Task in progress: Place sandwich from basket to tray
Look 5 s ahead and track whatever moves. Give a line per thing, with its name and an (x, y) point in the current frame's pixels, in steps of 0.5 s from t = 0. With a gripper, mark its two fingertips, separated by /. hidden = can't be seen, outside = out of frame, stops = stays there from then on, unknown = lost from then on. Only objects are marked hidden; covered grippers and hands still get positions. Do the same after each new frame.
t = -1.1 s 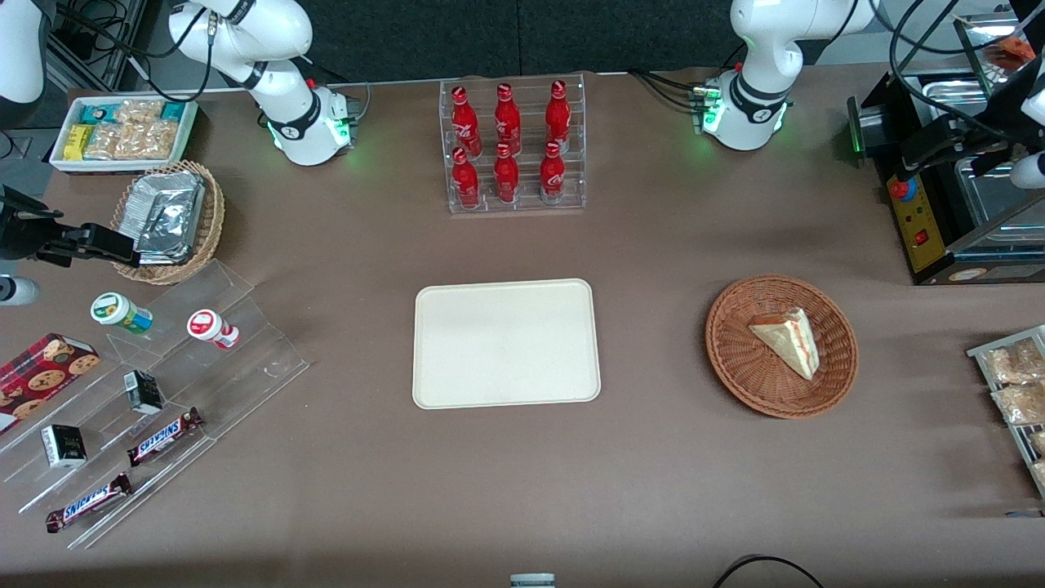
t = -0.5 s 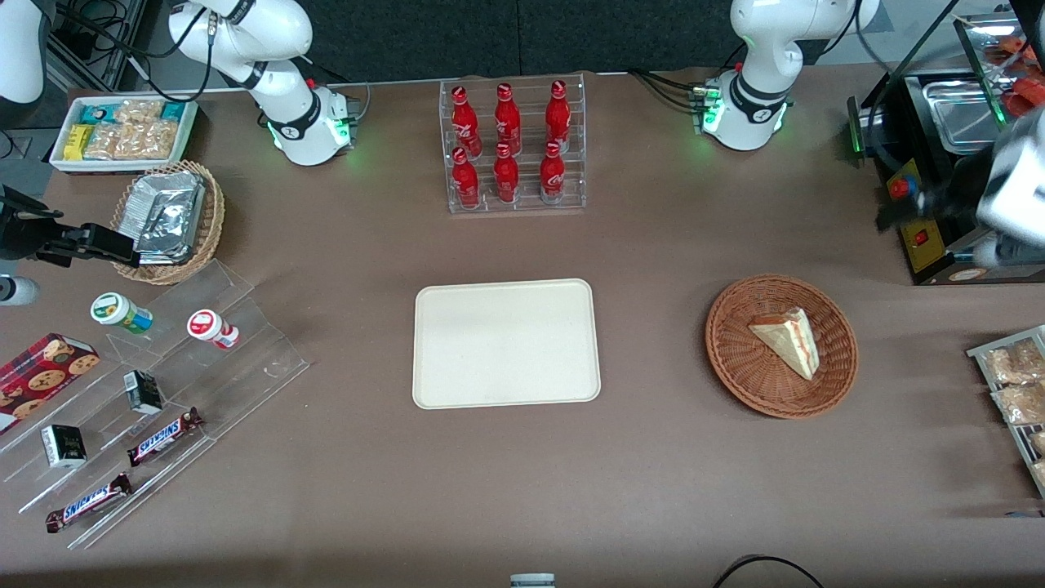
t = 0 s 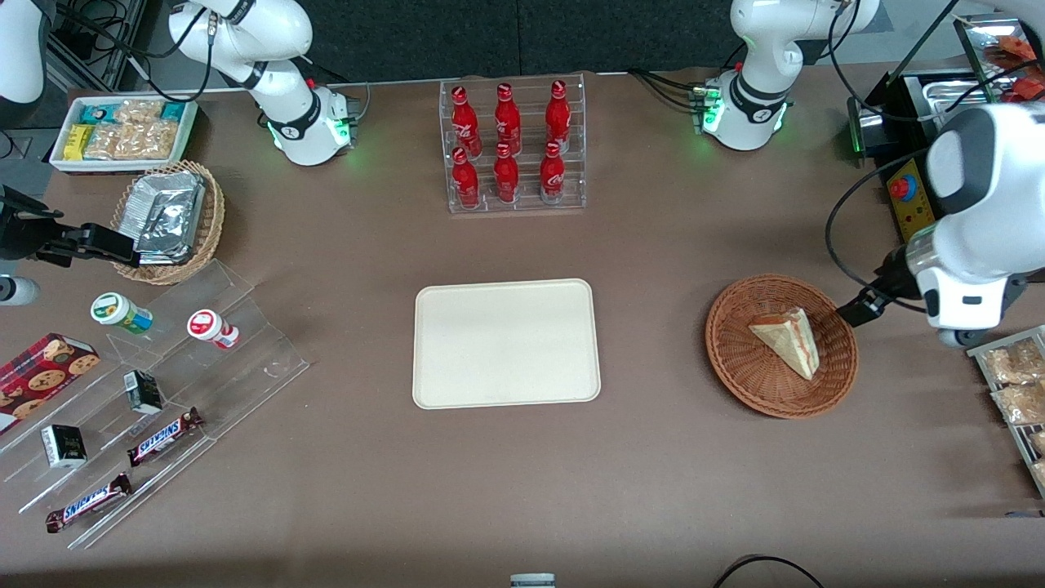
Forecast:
triangular sandwich: (789, 340) (789, 340) (789, 340) (789, 343) (789, 344) (781, 340) (729, 336) (624, 341) (554, 344) (542, 342) (531, 341)
gripper: (842, 314)/(877, 277) (807, 326)/(830, 290) (800, 329)/(821, 296) (780, 343)/(800, 310) (770, 342)/(789, 311) (778, 333)/(786, 322) (731, 312)/(737, 306) (602, 311)/(610, 306) (533, 311)/(541, 309) (521, 320)/(529, 318) (515, 321)/(532, 318)

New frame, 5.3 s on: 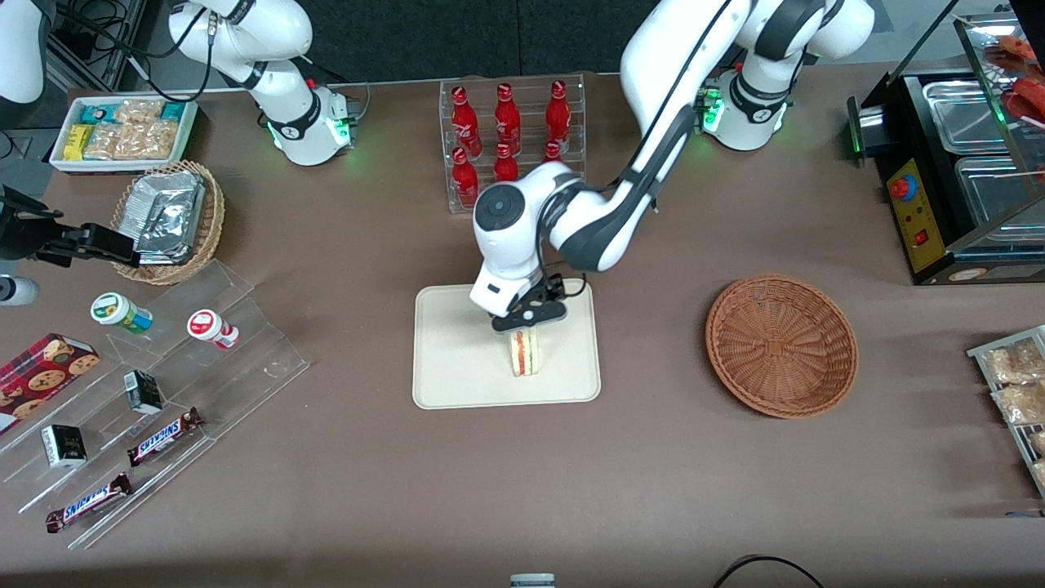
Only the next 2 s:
gripper: (511, 318)/(548, 309) (606, 300)/(657, 274) (747, 254)/(809, 231) (850, 199)/(916, 189) (881, 183)/(947, 176)

